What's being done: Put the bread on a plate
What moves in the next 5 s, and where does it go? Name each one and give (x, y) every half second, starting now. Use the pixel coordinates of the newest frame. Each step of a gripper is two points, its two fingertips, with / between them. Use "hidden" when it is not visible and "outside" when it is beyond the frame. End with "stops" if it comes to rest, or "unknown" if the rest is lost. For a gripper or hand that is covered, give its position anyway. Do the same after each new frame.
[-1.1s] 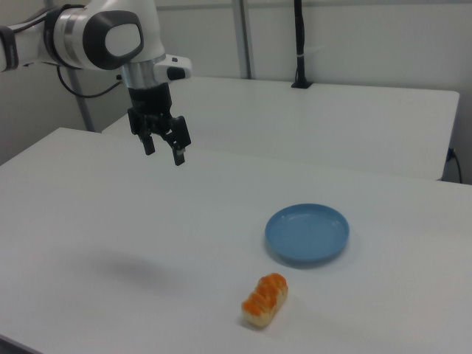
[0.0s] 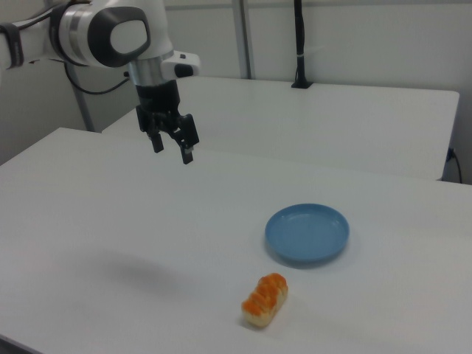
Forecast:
orange-topped bread roll: (265, 299) (265, 299) (265, 299) (265, 299) (265, 300) (265, 300) (271, 283) (282, 253) (293, 223) (300, 217) (303, 226)
gripper: (187, 163)/(160, 153) (240, 203)/(210, 189) (269, 263)/(238, 249) (284, 292)/(250, 277) (285, 300)/(251, 286) (278, 302)/(254, 292) (268, 300)/(263, 298) (266, 252)/(261, 251) (281, 210)/(277, 208) (306, 216)/(301, 214) (307, 227)/(298, 222)

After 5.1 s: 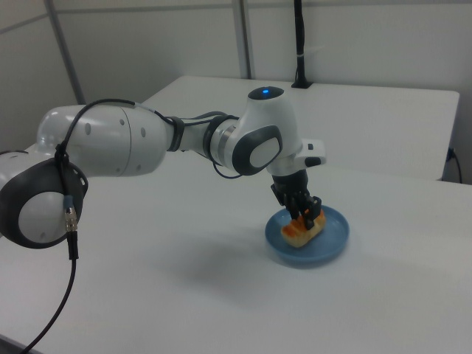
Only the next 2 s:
gripper: (308, 228)/(296, 221) (313, 202)/(286, 189) (268, 160)/(239, 146) (213, 157)/(184, 144) (214, 158)/(184, 147)

